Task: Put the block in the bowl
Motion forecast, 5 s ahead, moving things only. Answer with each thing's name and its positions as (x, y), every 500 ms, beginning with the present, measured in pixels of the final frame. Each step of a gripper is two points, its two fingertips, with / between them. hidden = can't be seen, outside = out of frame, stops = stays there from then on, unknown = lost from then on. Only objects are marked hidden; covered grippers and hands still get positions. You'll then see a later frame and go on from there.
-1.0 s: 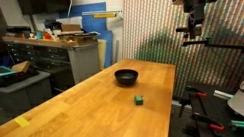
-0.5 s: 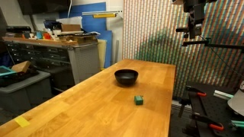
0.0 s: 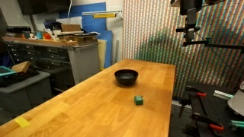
green block: (138, 100) (138, 100) (138, 100) (138, 100) (138, 100) (138, 100) (138, 100) (139, 100) (139, 100) (136, 92) (132, 79)
gripper: (188, 41)/(190, 40) (182, 51)/(175, 52) (168, 60)/(155, 60) (159, 73)/(144, 74) (151, 83)/(136, 86) (146, 88)/(131, 90) (147, 94)/(131, 95) (145, 99)/(134, 100) (143, 101)/(135, 102) (139, 95)/(132, 95) (135, 77)/(128, 76)

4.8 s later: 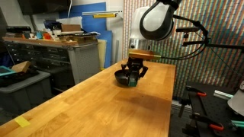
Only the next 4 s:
green block: (132, 82) (132, 74) (133, 66) (129, 67) (129, 73) hidden hidden hidden hidden
gripper: (135, 84)/(128, 83) (136, 71)/(129, 70) (136, 66)/(130, 66) (131, 68)/(126, 67) (131, 74)/(126, 74) (132, 78)/(125, 79) (132, 72)/(120, 72) (134, 55)/(122, 54) (146, 43)/(136, 44)

